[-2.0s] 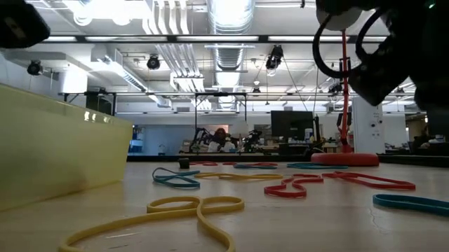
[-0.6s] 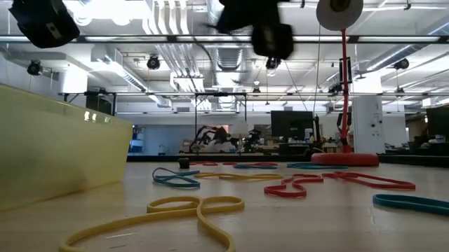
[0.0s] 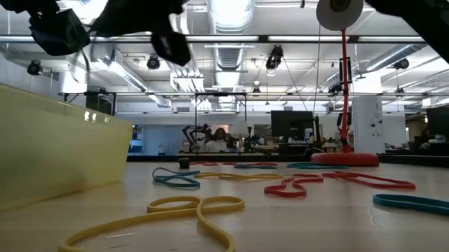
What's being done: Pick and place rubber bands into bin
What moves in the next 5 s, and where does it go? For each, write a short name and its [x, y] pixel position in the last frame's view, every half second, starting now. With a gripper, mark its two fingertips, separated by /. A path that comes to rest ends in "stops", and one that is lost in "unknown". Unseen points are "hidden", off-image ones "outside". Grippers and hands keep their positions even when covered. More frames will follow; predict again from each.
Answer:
teal rubber band: [84, 62] [82, 116] [81, 148] hidden hidden hidden hidden hidden hidden hidden hidden
teal rubber band: [415, 204] [415, 204] [415, 204] [415, 204] [415, 204] [414, 203] [405, 194] [396, 185] [245, 52] [75, 48] [29, 115]
robot's left gripper: [74, 39]/[54, 13] [60, 56]/[36, 31] [57, 47]/[32, 21] [49, 51]/[23, 25] [46, 50]/[18, 24] [46, 51]/[18, 24] [45, 53]/[17, 27] [44, 53]/[17, 27] [45, 53]/[16, 27] [28, 46]/outside [54, 38]/[31, 15]
robot's right gripper: [95, 29]/[96, 29] [62, 30]/[63, 30] [56, 39]/[78, 68] [316, 62]/[299, 86] outside/[421, 160] [419, 208]/[383, 199] [397, 232]/[392, 230] [331, 158]/[331, 158] [248, 47]/[248, 47] outside [31, 31]/[41, 43]

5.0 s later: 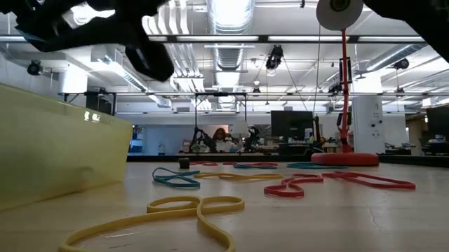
teal rubber band: [29, 115] [34, 158] hidden hidden hidden hidden hidden hidden hidden hidden hidden
small black band: [184, 163] [184, 163] [184, 163] [184, 163] [184, 163] [174, 157] [100, 82] hidden hidden hidden hidden
robot's left gripper: [54, 38]/[31, 15] [89, 67]/[68, 58] [161, 119]/[158, 114] [191, 142]/[178, 146] [189, 158]/[175, 162] [177, 159]/[177, 159] [120, 73]/[120, 73] outside [10, 116]/outside [78, 37]/outside [90, 17]/outside
robot's right gripper: [31, 31]/[41, 43] [179, 20]/[196, 41] [261, 40]/[276, 48] [336, 51]/[337, 55] [357, 49]/[363, 54] [355, 55]/[360, 59] [350, 53]/[355, 58] [347, 63]/[353, 70] [366, 114]/[379, 122] [340, 158]/[355, 159] [341, 196]/[353, 190]

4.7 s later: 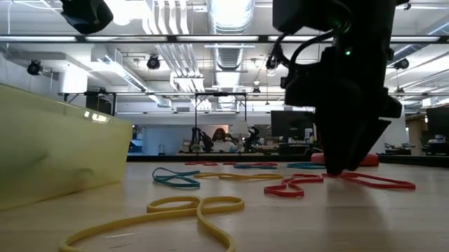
red rubber band: [369, 180] [369, 180] [366, 137] [133, 25] [44, 60] hidden hidden hidden hidden hidden hidden
robot's left gripper: [90, 20]/outside [90, 17]/outside [82, 18]/outside [60, 37]/outside [50, 18]/outside [50, 29]/outside [69, 60]/[27, 26] [189, 113]/[192, 105] [186, 146]/[193, 147] [187, 138]/[192, 142] [189, 140]/[199, 135]
robot's right gripper: [335, 178]/[350, 174] [350, 202]/[356, 198] [348, 127]/[348, 127] [160, 12]/[160, 12] [25, 8]/[25, 9] [89, 17]/[111, 48] [268, 18]/[278, 31] [382, 68]/[376, 70] [439, 79]/[436, 77] [435, 80]/[432, 77] [429, 81]/[426, 78]

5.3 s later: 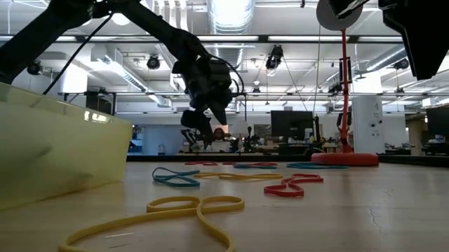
robot's left gripper: [209, 134]/[219, 122] [191, 136]/[198, 127] [178, 137]/[179, 136] [178, 104]/[178, 104] [142, 77]/[142, 77] [153, 58]/[153, 58] [153, 57]/[153, 57] [152, 55]/[152, 55] [147, 55]/[147, 55] stops
robot's right gripper: [425, 82]/[421, 79] [425, 82]/[423, 79] [403, 86]/[403, 84] [303, 125]/[303, 125] [214, 130]/[214, 130] [209, 159]/[209, 159] [213, 165]/[213, 165] [223, 170]/[224, 170] [194, 141]/[195, 141] [206, 149]/[215, 151] [207, 156]/[214, 157]

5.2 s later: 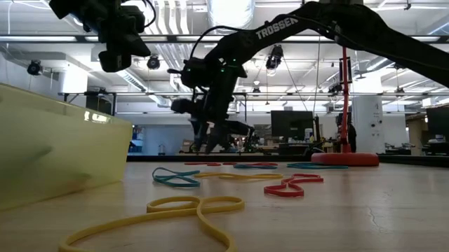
robot's left gripper: [147, 52]/[147, 52] [146, 52]/[146, 52] [146, 51]/[146, 51] [138, 16]/[138, 16] [145, 26]/[145, 26] [168, 21]/[168, 21] [177, 6]/[177, 6] [167, 80]/[167, 80] [194, 118]/[194, 118] [193, 147]/[193, 147] [189, 145]/[189, 145]
robot's right gripper: [196, 153]/[204, 155] [190, 130]/[198, 134] [177, 122]/[177, 123] [220, 140]/[220, 140] [215, 137]/[215, 137] [215, 135]/[215, 135] [195, 117]/[195, 117] [219, 116]/[219, 116] [240, 70]/[240, 70] [252, 57]/[252, 57] [252, 57]/[252, 57]

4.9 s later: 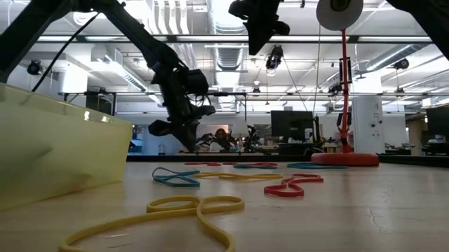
robot's left gripper: [191, 145]/[191, 145] [209, 126]/[209, 126] [189, 130]/[189, 130] [180, 124]/[180, 124] [206, 52]/[206, 52] [209, 93]/[209, 93] [201, 98]/[201, 98] [194, 136]/[194, 136] [199, 145]/[199, 145] [212, 123]/[212, 123] [225, 122]/[225, 122]
robot's right gripper: [252, 57]/[252, 57] [252, 57]/[252, 57] [254, 70]/[254, 71] [262, 76]/[262, 76] [274, 69]/[274, 69] [268, 82]/[268, 82] [228, 115]/[228, 115] [245, 95]/[245, 95] [245, 84]/[245, 84] [250, 91]/[250, 91] [256, 94]/[256, 94]

